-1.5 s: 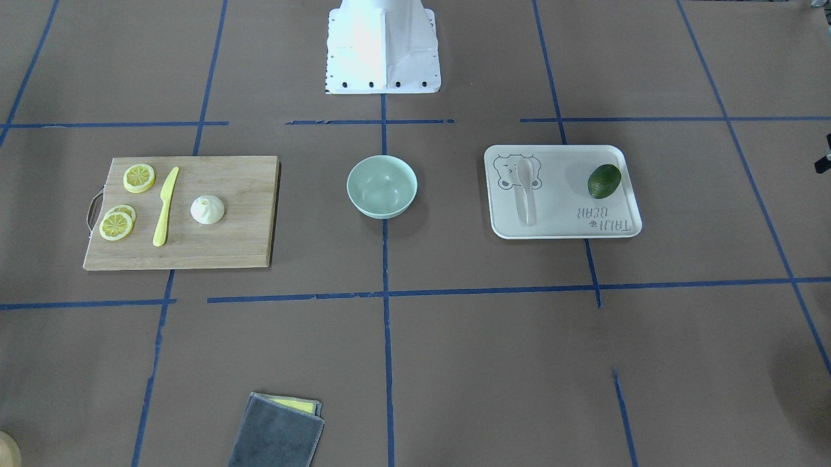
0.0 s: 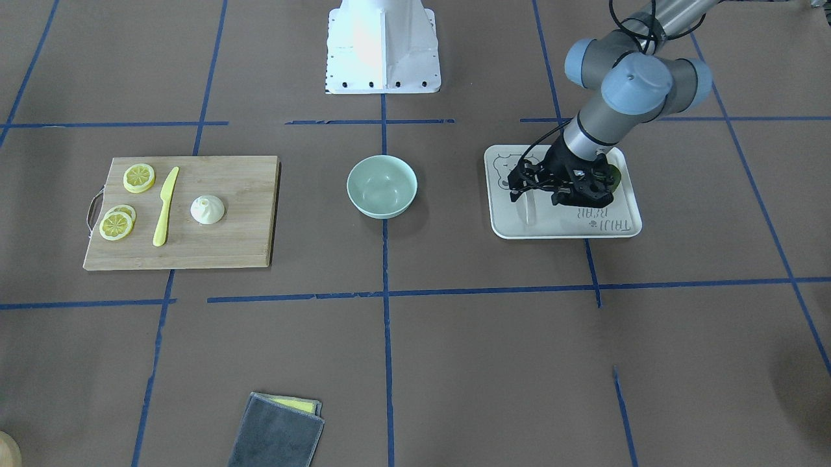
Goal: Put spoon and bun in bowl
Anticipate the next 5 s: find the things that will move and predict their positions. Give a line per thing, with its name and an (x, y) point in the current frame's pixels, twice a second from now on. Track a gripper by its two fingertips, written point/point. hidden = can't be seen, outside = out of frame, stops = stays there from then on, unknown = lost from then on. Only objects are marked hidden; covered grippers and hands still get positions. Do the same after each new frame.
white spoon: (525, 188) (525, 188) (525, 188) (525, 188) (515, 189) (470, 193) (425, 198) (390, 201) (383, 202) stops
robot's left gripper: (555, 201)/(516, 197) (539, 202)/(504, 203) (540, 205)/(508, 205) (530, 206)/(521, 206) (510, 202)/(502, 201) (431, 199)/(423, 198) (395, 208)/(387, 208) (404, 211)/(391, 211) (463, 210)/(420, 205) (558, 226)/(510, 212) (601, 234)/(549, 219)
robot's right gripper: outside outside outside outside outside outside outside outside (4, 177)/outside (135, 185)/(86, 196) (215, 193)/(170, 199)

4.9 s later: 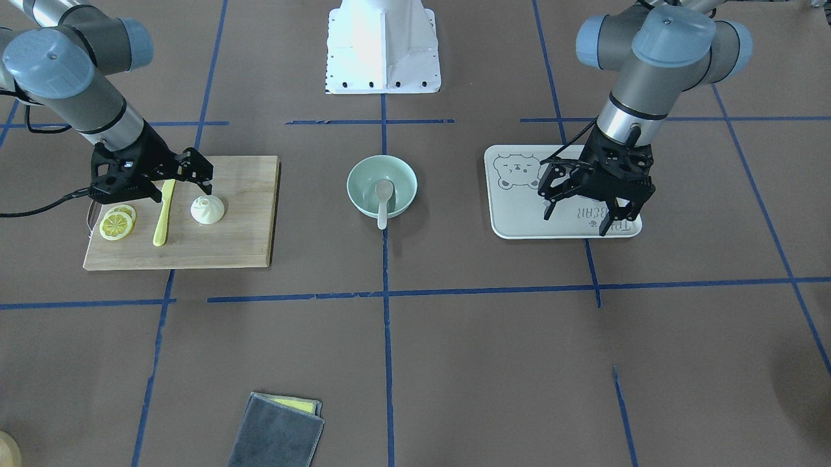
white bun: (206, 209) (206, 209) (206, 209) (218, 207) (231, 205) (256, 200) (348, 171) (372, 168) (377, 171) stops
robot's left gripper: (598, 233)/(548, 218) (600, 235)/(548, 219) (599, 235)/(548, 220) (599, 235)/(547, 220) (599, 235)/(547, 220) (598, 233)/(547, 218) (599, 233)/(547, 218) (599, 233)/(547, 218) (599, 234)/(547, 219) (602, 229)/(550, 215) (666, 233)/(613, 216)
robot's right gripper: (207, 191)/(161, 198) (223, 195)/(178, 201) (231, 199)/(188, 206) (228, 207)/(189, 213) (221, 210)/(205, 213) (268, 197)/(259, 198) (364, 167)/(354, 169) (388, 167)/(373, 169) (393, 167)/(369, 170) (371, 177)/(335, 180) (247, 203)/(202, 206)

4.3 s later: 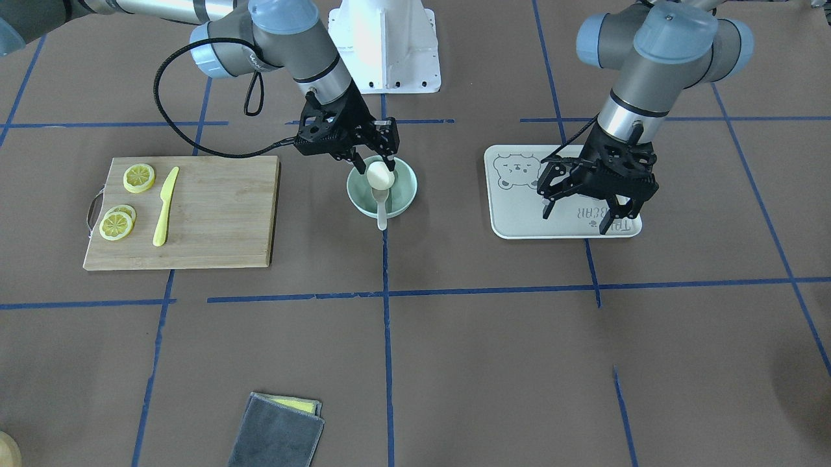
robot's left gripper: (599, 232)/(547, 217) (628, 231)/(576, 215) (732, 221)/(681, 206) (813, 206)/(763, 191) outside/(793, 176) outside/(796, 172) outside/(808, 165) outside/(819, 162) outside stops
robot's right gripper: (389, 170)/(363, 172) (302, 196)/(259, 198) (155, 210)/(107, 216) (37, 212)/outside outside outside outside outside outside stops

